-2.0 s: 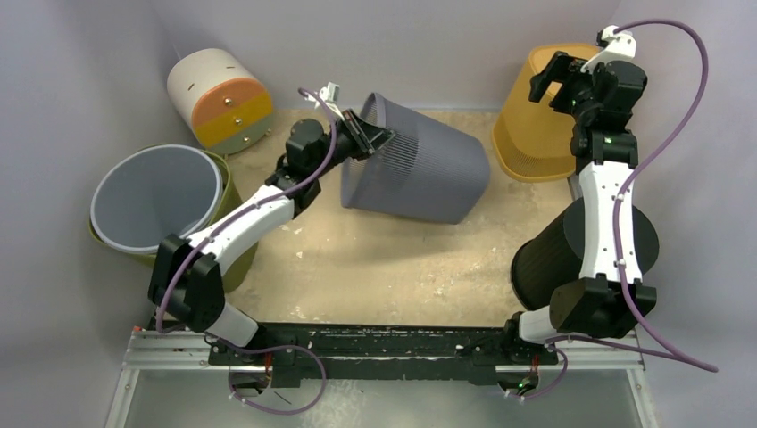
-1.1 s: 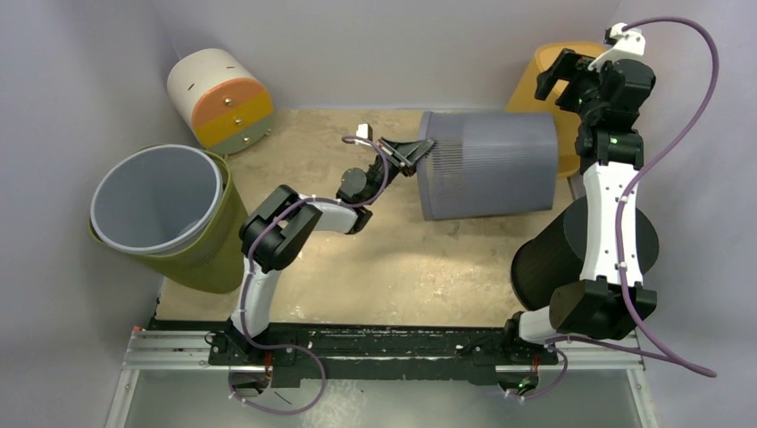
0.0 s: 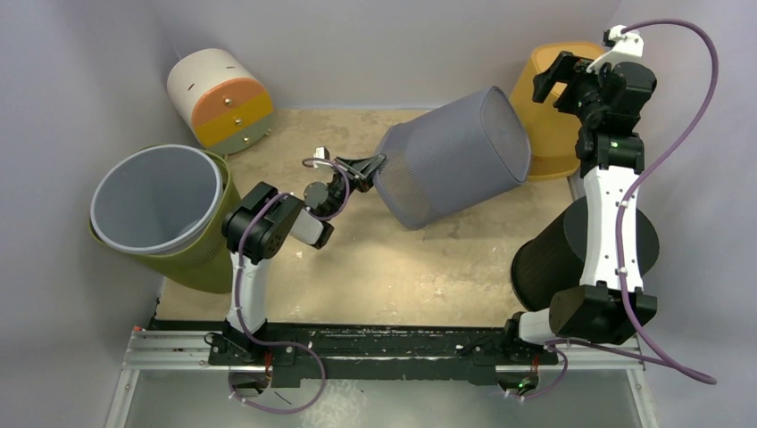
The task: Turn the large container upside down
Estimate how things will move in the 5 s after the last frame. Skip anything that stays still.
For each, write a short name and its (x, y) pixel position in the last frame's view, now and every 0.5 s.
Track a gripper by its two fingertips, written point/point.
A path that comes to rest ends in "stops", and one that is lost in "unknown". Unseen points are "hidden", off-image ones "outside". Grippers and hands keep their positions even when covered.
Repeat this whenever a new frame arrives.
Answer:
dark grey square slatted bin: (451, 158) (438, 150) (425, 145) (419, 148) (411, 156) (409, 157) (409, 157) (413, 152) (439, 115) (444, 107) (445, 106)
robot's left gripper: (386, 161)/(386, 159) (373, 159)/(373, 157) (362, 161)/(361, 157) (359, 164)/(358, 161) (356, 185)/(358, 180) (344, 189)/(352, 181) (357, 219)/(368, 217) (386, 212)/(397, 210) (418, 177)/(429, 176) (426, 169)/(437, 169) (392, 160)/(411, 164)
robot's right gripper: (538, 77)/(577, 84) (537, 78)/(576, 85) (533, 82)/(572, 88) (533, 82)/(571, 88) (533, 83)/(572, 89) (531, 85)/(570, 91) (528, 90)/(566, 97) (531, 85)/(568, 91) (534, 81)/(572, 87) (533, 82)/(572, 88) (518, 107)/(554, 113)

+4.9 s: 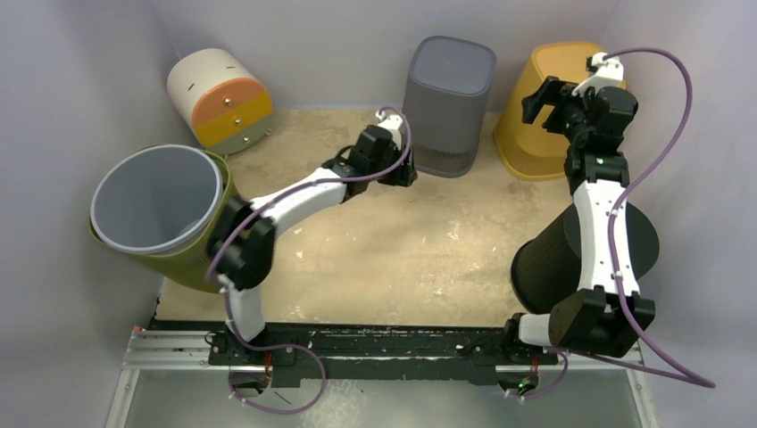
light grey round bin: (167, 208) (167, 208) (167, 208) (167, 208) (167, 208) (167, 208) (167, 208) (159, 205) (138, 187) (139, 134) (288, 76)
olive green slatted bin: (180, 222) (180, 222) (180, 222) (180, 222) (180, 222) (180, 222) (180, 222) (178, 224) (176, 223) (176, 207) (176, 205)
robot's left gripper: (398, 172)/(416, 176) (278, 128)/(306, 126) (184, 172)/(218, 160) (204, 175)/(235, 166) (199, 166)/(226, 155) (196, 173)/(222, 162) (193, 179)/(217, 168) (205, 174)/(214, 170) (185, 135)/(188, 134) (134, 75)/(138, 73) (236, 35)/(238, 35)
robot's right gripper: (524, 99)/(561, 105) (477, 135)/(511, 134) (469, 148)/(502, 146) (467, 149)/(499, 145) (467, 153)/(498, 150) (466, 156)/(498, 153) (466, 156)/(498, 153) (466, 156)/(498, 153) (466, 156)/(498, 153) (467, 150)/(498, 149) (495, 103)/(532, 109)

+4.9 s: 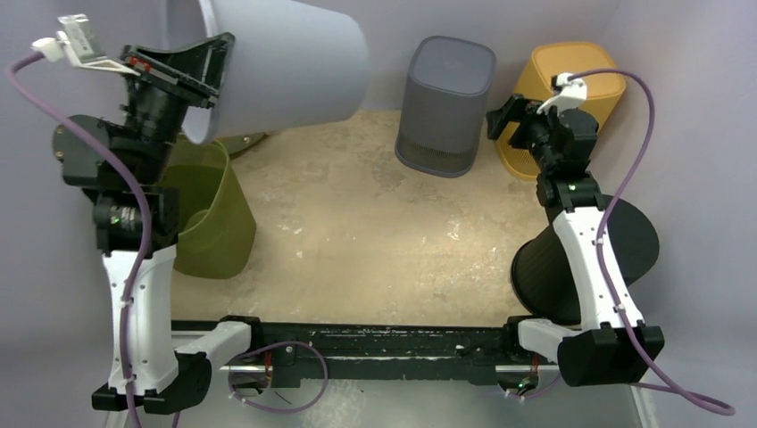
light grey round bin: (274, 66) (385, 142) (431, 199) (462, 223) (477, 214) (453, 190) (431, 188) (418, 194) (435, 199) (477, 201) (490, 201)
black round bin: (583, 257) (583, 257) (583, 257) (583, 257) (596, 259) stops
robot's left gripper: (224, 31)/(226, 31) (329, 101)/(330, 101) (401, 170)/(401, 169) (425, 182)/(425, 181) (436, 165)/(435, 163) (393, 177)/(392, 176) (383, 193)/(381, 182) (366, 200)/(374, 189) (356, 217)/(374, 212) (415, 202)/(434, 200) (376, 172)/(401, 177)
robot's right gripper: (489, 112)/(526, 117) (538, 51)/(581, 62) (543, 55)/(586, 66) (545, 59)/(588, 70) (542, 65)/(584, 75) (534, 71)/(575, 81) (532, 74)/(573, 83) (527, 80)/(567, 88) (525, 84)/(564, 93) stops

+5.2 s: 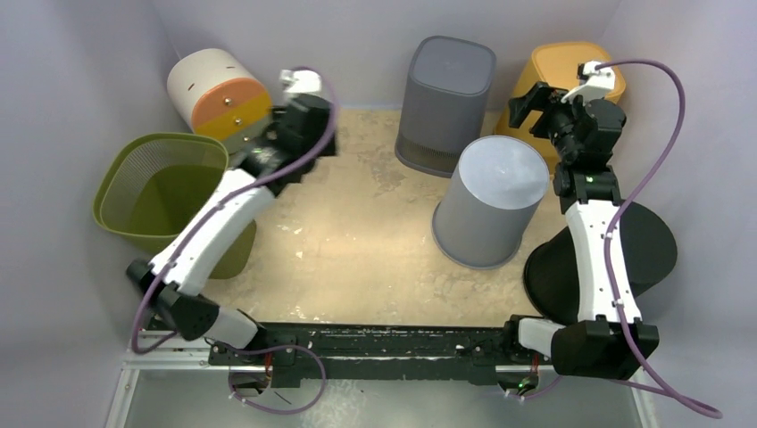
olive green slatted bin: (176, 205) (176, 205) (176, 205) (174, 213) (242, 188) (334, 168) (367, 173) (362, 175) (368, 166) (353, 163) (335, 161)
robot's left gripper: (295, 138)/(325, 137) (222, 144)/(254, 140) (208, 174)/(237, 169) (231, 177)/(234, 176) (276, 154)/(278, 153) (337, 126)/(337, 126) (328, 155)/(328, 155) (309, 154)/(309, 153) (312, 137)/(311, 136) (307, 161)/(306, 160) (275, 176)/(274, 175)
robot's right gripper: (513, 99)/(550, 104) (503, 118)/(539, 122) (502, 121)/(538, 125) (503, 121)/(539, 125) stops

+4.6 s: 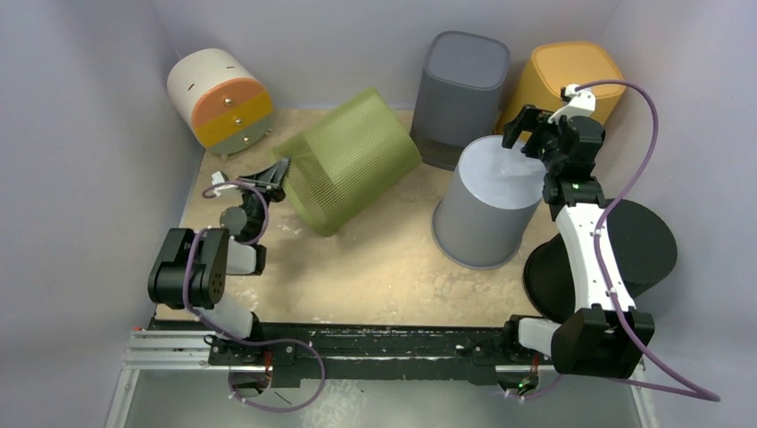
olive green slatted bin: (347, 162) (331, 160) (328, 162) (323, 171) stops
robot's left gripper: (292, 161)/(291, 161) (273, 182)/(272, 182) (279, 212)/(275, 203) (281, 221)/(278, 208) (281, 225)/(279, 209) (241, 197)/(251, 178) (208, 182)/(227, 164) (216, 154)/(242, 141) stops
robot's right gripper: (506, 125)/(542, 131) (506, 124)/(542, 130) (503, 128)/(538, 134) (503, 128)/(538, 134) (503, 129)/(539, 134) (489, 124)/(524, 126) (414, 128)/(449, 117) (404, 128)/(440, 118) (427, 121)/(466, 119) (431, 121)/(472, 120) (432, 121)/(473, 120)

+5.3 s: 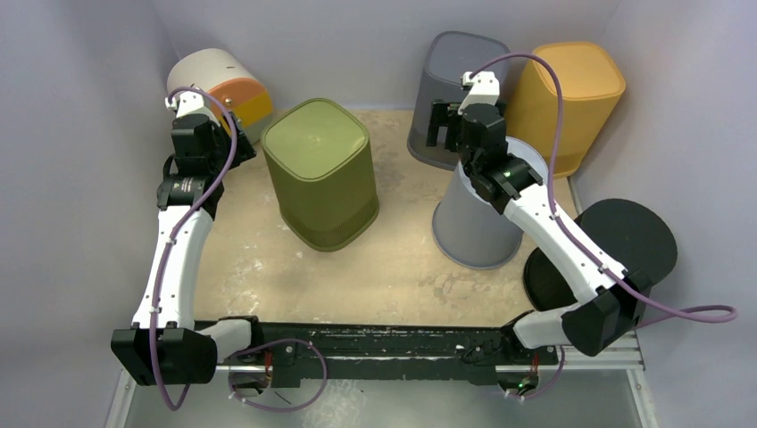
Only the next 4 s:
robot's left gripper: (219, 151)/(247, 140) (218, 152)/(247, 140) (217, 152)/(246, 140) (217, 152)/(245, 140) (216, 155)/(245, 144) (220, 116)/(249, 107) (225, 92)/(255, 86) (228, 92)/(259, 86) (228, 98)/(259, 92)
robot's right gripper: (433, 122)/(473, 121) (433, 122)/(474, 121) (431, 123)/(471, 121) (430, 125)/(470, 122) (422, 133)/(461, 124) (471, 95)/(513, 94) (509, 83)/(551, 88) (509, 86)/(552, 90) (509, 91)/(551, 97)

